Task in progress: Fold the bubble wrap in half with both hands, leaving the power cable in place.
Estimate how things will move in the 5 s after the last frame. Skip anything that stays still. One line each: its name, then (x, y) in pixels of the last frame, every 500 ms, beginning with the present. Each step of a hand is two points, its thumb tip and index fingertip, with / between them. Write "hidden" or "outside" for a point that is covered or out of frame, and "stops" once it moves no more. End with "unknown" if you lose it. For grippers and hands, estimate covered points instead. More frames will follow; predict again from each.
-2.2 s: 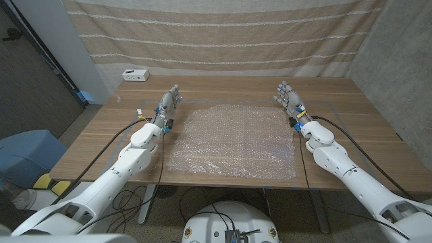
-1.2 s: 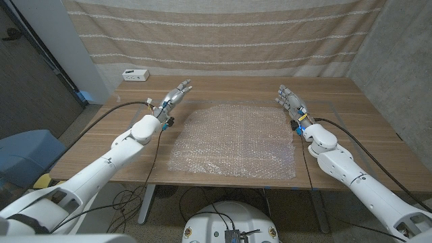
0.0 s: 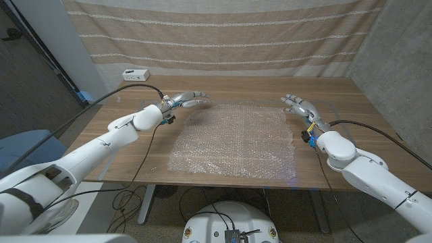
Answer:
left hand: (207, 101)/(207, 95) (207, 106)/(210, 100) (206, 109)/(212, 104) (208, 113)/(214, 108) (210, 115)/(216, 112) (212, 114)/(218, 112) (214, 114)/(220, 112) stops
right hand: (283, 110)/(281, 99) (292, 119)/(285, 110) (300, 131)/(291, 121) (308, 141)/(295, 127) (315, 149)/(300, 133) (317, 153)/(303, 138) (311, 155)/(299, 148) (303, 157)/(301, 158) (296, 157)/(302, 165) (289, 152)/(291, 160) (279, 149)/(281, 156)

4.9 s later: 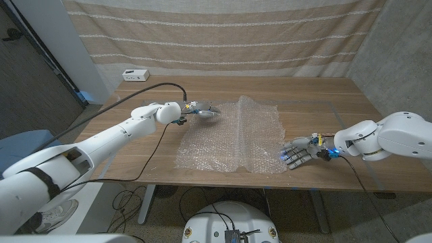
clear bubble wrap sheet: (234, 136) (234, 136) (239, 136) (237, 134) (233, 131) (228, 128) (220, 128) (215, 128) stops
right hand: (281, 149)/(282, 157) (284, 148)/(283, 153) (294, 148)/(292, 149) (291, 145)/(289, 138) (284, 132)/(281, 124) (274, 122)/(271, 114) (263, 118)/(258, 111) (249, 117)/(245, 110) (238, 117)/(233, 111) (228, 118)/(223, 113) (223, 119)/(215, 114)

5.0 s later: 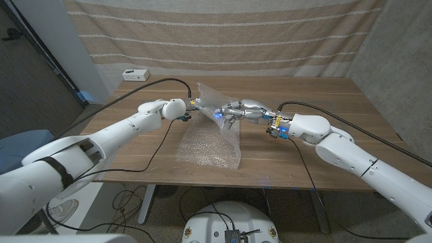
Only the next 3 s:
clear bubble wrap sheet: (212, 128) (214, 129) (215, 128) (215, 128) (214, 130) (214, 135) (214, 137)
left hand: (217, 111)/(223, 108) (217, 109)/(223, 106) (213, 105)/(218, 99) (211, 98)/(214, 91) (207, 85)/(203, 82) (199, 71)/(199, 68) (194, 68)/(196, 62)
right hand: (223, 119)/(215, 114) (221, 123)/(215, 116) (225, 129)/(221, 123) (228, 133)/(223, 129) (229, 136)/(225, 132) (229, 135)/(224, 131) (227, 121)/(223, 115)

